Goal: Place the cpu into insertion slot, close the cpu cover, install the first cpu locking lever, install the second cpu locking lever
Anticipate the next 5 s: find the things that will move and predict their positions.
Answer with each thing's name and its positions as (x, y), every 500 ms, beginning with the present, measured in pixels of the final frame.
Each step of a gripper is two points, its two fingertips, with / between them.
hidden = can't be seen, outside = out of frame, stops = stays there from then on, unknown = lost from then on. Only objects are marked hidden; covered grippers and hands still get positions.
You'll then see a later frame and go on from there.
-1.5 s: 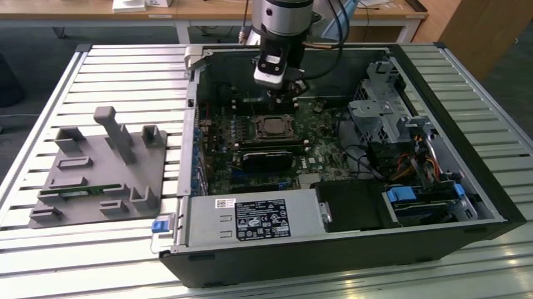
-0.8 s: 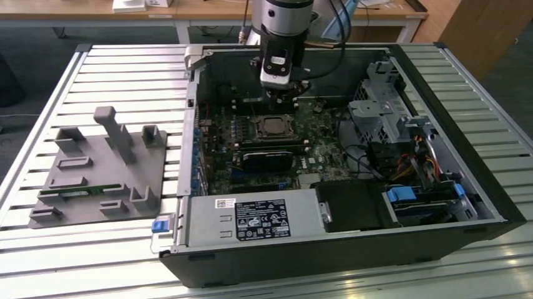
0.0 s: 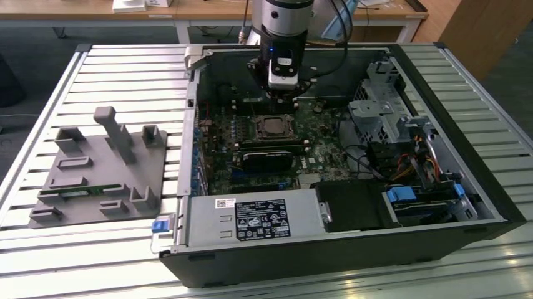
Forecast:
gripper: (274, 116)/(274, 116) (274, 116)/(274, 116) (274, 116)/(274, 116) (274, 117)/(274, 116) (274, 117)/(274, 117) (274, 117)/(274, 117) (274, 117)/(273, 117) (273, 116)/(273, 116) (270, 116)/(269, 116) (264, 116)/(263, 116) (258, 117)/(257, 117)

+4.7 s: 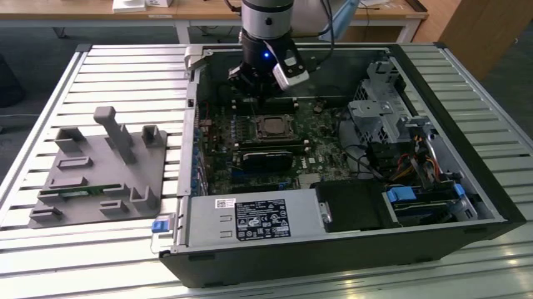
silver cpu locking lever: (252, 106) (252, 106) (252, 106) (252, 106) (252, 106) (252, 106) (252, 106) (257, 107) (263, 108) (270, 110) (270, 110)
gripper: (261, 117)/(261, 117) (255, 117)/(255, 117) (251, 116)/(250, 116) (246, 116)/(246, 116) (243, 113)/(243, 113) (243, 110)/(242, 110) (244, 109)/(244, 109) (247, 108)/(246, 108) (256, 108)/(255, 108) (262, 108)/(262, 108) (262, 105)/(262, 105)

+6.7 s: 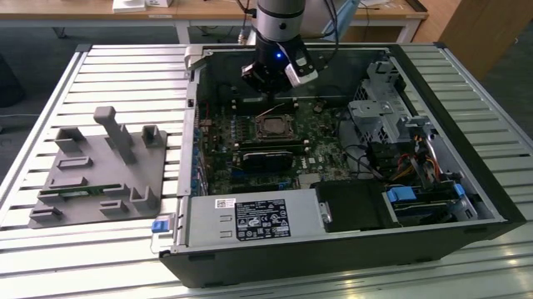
gripper: (269, 110)/(269, 110) (270, 111)/(270, 111) (272, 112)/(271, 112) (273, 112)/(273, 112) (274, 113)/(274, 113) (276, 114)/(276, 114) (278, 115)/(277, 115) (278, 117)/(278, 117) stops

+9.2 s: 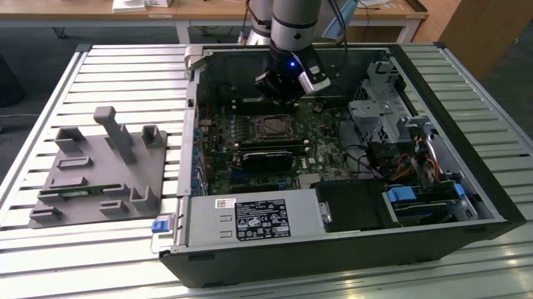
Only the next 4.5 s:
gripper: (280, 117)/(280, 117) (280, 118)/(280, 118) (280, 118)/(280, 119) (281, 120)/(280, 120) (281, 120)/(281, 120) (281, 115)/(281, 115) (282, 117)/(282, 117) (283, 122)/(283, 122) (285, 126)/(284, 126) (285, 127)/(285, 127)

